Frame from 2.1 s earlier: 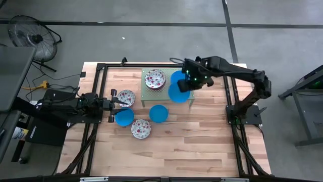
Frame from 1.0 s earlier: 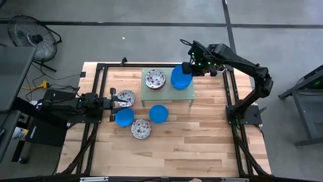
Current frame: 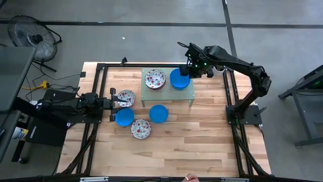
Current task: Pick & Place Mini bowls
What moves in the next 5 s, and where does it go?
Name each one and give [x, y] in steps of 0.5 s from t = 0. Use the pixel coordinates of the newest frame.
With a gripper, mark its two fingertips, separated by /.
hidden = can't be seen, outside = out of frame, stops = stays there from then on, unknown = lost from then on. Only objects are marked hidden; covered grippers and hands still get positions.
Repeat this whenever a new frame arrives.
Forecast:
robot's right gripper: [189, 78]/[189, 78] [189, 78]/[189, 78] [188, 78]/[191, 78] [193, 93]/[196, 91] [193, 108]/[196, 105] [185, 117]/[188, 115] [166, 124]/[169, 122] [164, 125]/[165, 121] [163, 126]/[162, 122] [163, 124]/[162, 122] [165, 126]/[165, 126]

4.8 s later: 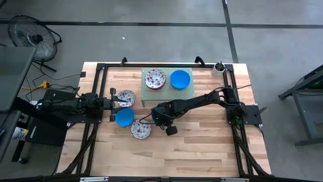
blue mini bowl: [160, 114] [167, 120] [177, 122] [184, 98] [184, 75] [181, 76] [180, 78] stops
robot's right gripper: [164, 124]/[163, 123] [169, 134]/[169, 134] [181, 136]/[181, 136] [185, 107]/[185, 107] [183, 85]/[183, 85] [181, 85]/[181, 85] [183, 86]/[183, 86] [183, 86]/[183, 86] [183, 86]/[183, 85] [185, 88]/[183, 84] [197, 98]/[195, 93]

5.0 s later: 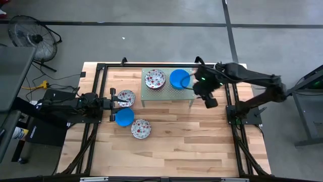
robot's left gripper: [128, 102]/[128, 107] [128, 102]/[128, 107] [128, 102]/[128, 107] [128, 102]/[128, 107] [128, 102]/[128, 107] [128, 102]/[128, 107] [128, 102]/[128, 107] [128, 102]/[128, 107] [128, 101]/[128, 105] [127, 95]/[127, 99] [125, 87]/[126, 91]
robot's right gripper: [197, 98]/[195, 93] [203, 103]/[203, 99] [203, 107]/[202, 102] [206, 108]/[205, 103] [203, 109]/[203, 105] stops

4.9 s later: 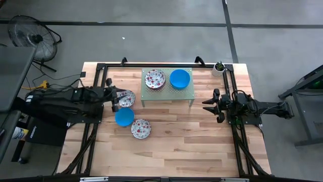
robot's left gripper: [126, 89]/[127, 93] [126, 86]/[127, 89] [122, 88]/[123, 92] [118, 89]/[121, 94] [119, 92]/[122, 96] stops

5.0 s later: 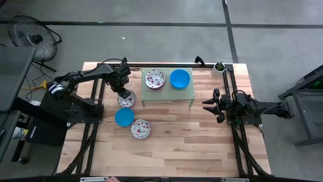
floral patterned mini bowl: [127, 99] [127, 99] [127, 100] [126, 98] [126, 95] [126, 88] [127, 80] [139, 70] [148, 71] [152, 75] [154, 76]
robot's left gripper: [120, 92]/[123, 95] [120, 93]/[121, 95] [121, 94]/[121, 94] [120, 91]/[120, 91] [120, 90]/[120, 90] [119, 85]/[119, 85] [120, 74]/[120, 74] [132, 64]/[132, 64] [141, 67]/[141, 67] [146, 70]/[146, 70] [146, 69]/[146, 69]

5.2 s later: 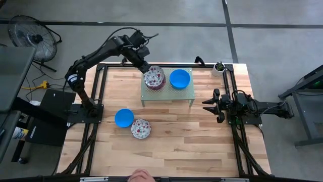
robot's left gripper: [147, 70]/[147, 70] [149, 69]/[150, 70] [149, 63]/[150, 66] [137, 62]/[138, 66] [130, 71]/[131, 75] [127, 89]/[126, 93] [128, 107]/[125, 111] [134, 121]/[128, 125] [137, 130]/[130, 134] [138, 128]/[132, 132] [137, 129]/[133, 131]

